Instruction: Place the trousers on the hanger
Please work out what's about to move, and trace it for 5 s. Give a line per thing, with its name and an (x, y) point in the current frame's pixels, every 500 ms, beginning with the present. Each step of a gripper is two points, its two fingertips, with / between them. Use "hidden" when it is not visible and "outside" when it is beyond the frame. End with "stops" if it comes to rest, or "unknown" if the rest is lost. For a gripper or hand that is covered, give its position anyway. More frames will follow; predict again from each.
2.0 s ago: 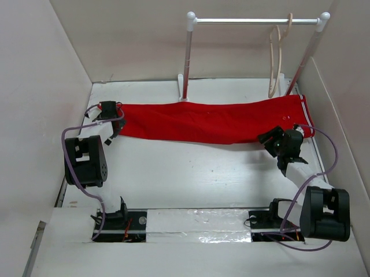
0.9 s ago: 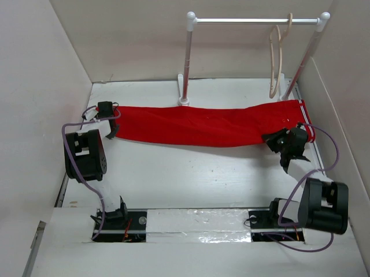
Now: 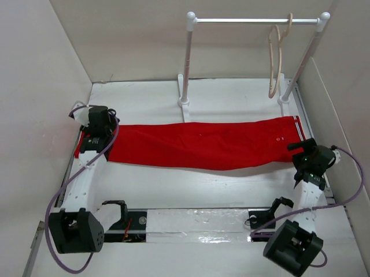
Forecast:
red trousers: (199, 145) (201, 146) (203, 147) (201, 144) (189, 138) (195, 137) (206, 139) (189, 144) (169, 152) stops
robot's left gripper: (103, 128)/(110, 119) (141, 129)/(142, 129) (179, 149)/(180, 149) (197, 162)/(198, 162) (201, 167)/(202, 167) (233, 169)/(234, 169) (202, 146)/(214, 144) (129, 113)/(135, 109) (121, 124)/(127, 118) (154, 144)/(164, 139) (138, 148)/(145, 140)
robot's right gripper: (289, 144)/(296, 160) (296, 150)/(297, 162) (302, 130)/(302, 130) (264, 108)/(264, 108) (223, 98)/(223, 98) (228, 76)/(228, 76) (224, 78)/(224, 78) (150, 104)/(152, 104) (140, 153)/(151, 148) (209, 147)/(209, 147) (218, 160)/(220, 161)

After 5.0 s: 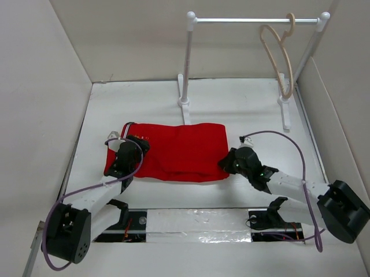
beige hanger: (279, 57) (280, 57) (278, 56) (282, 52) (284, 63) (249, 106) (237, 124) (238, 125) (239, 126) (234, 128) (230, 145)
robot's left gripper: (139, 150)/(146, 141) (158, 126)/(159, 125) (187, 131)/(193, 131) (185, 130)/(192, 131) (184, 131)/(196, 132) (200, 130)/(211, 132) (235, 113)/(247, 115) (230, 111)/(240, 112) (239, 111)/(241, 111) (231, 115)/(233, 115) (228, 131)/(229, 131)
robot's right gripper: (218, 162)/(219, 162) (259, 88)/(259, 88) (266, 72)/(280, 78) (275, 78)/(275, 78) (279, 90)/(279, 90) (250, 132)/(250, 132) (237, 148)/(237, 148) (238, 148)/(238, 148) (237, 149)/(238, 149) (231, 150)/(246, 151) (229, 150)/(245, 149)

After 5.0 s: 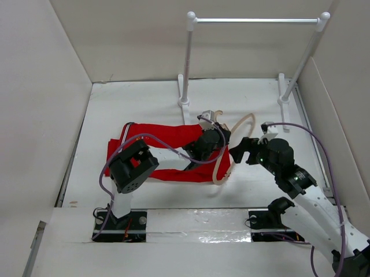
red trousers: (169, 152) (169, 152) (169, 152) (175, 154) (202, 150) (202, 149) (200, 151) (198, 151) (198, 151) (195, 147) (199, 140)
beige hanger: (230, 145) (228, 152) (225, 152) (218, 149) (203, 152) (198, 153) (198, 154) (199, 152) (198, 151) (196, 144) (206, 131)
robot's left gripper: (228, 131)/(229, 131) (223, 142)/(224, 142) (216, 142)/(218, 141) (208, 139)/(209, 138) (195, 142)/(196, 141) (190, 142)/(192, 141) (195, 141)/(197, 141) (197, 140)/(199, 140) (195, 139)/(197, 139) (191, 131)/(200, 130) (175, 106)/(192, 102)
robot's right gripper: (229, 150)/(245, 149) (236, 147)/(236, 147) (220, 151)/(229, 152) (229, 150)/(229, 150) (253, 143)/(253, 143) (257, 142)/(257, 142) (247, 138)/(255, 140) (199, 171)/(207, 170) (189, 165)/(194, 165) (188, 162)/(189, 162) (200, 144)/(201, 145)

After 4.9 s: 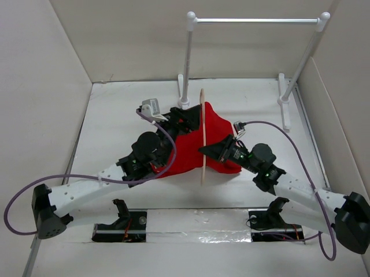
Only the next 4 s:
red trousers: (197, 143) (215, 122) (243, 99) (252, 87) (258, 84) (265, 80) stops
beige hanger: (203, 134) (226, 105) (248, 73) (260, 58) (268, 54) (275, 51) stops
robot's left gripper: (181, 108)/(198, 105) (160, 121)/(174, 118) (154, 136)/(169, 134) (154, 140)/(169, 138) (154, 140)/(169, 138) (154, 140)/(170, 138) (154, 140)/(169, 138) (154, 140)/(169, 138) (150, 140)/(167, 137)
robot's right gripper: (198, 148)/(198, 148) (222, 109)/(222, 110) (244, 72)/(243, 73) (254, 61)/(254, 63) (261, 65)/(261, 67) (268, 61)/(268, 63) (270, 56)/(270, 58) (274, 60)/(273, 66) (279, 68)/(283, 76)

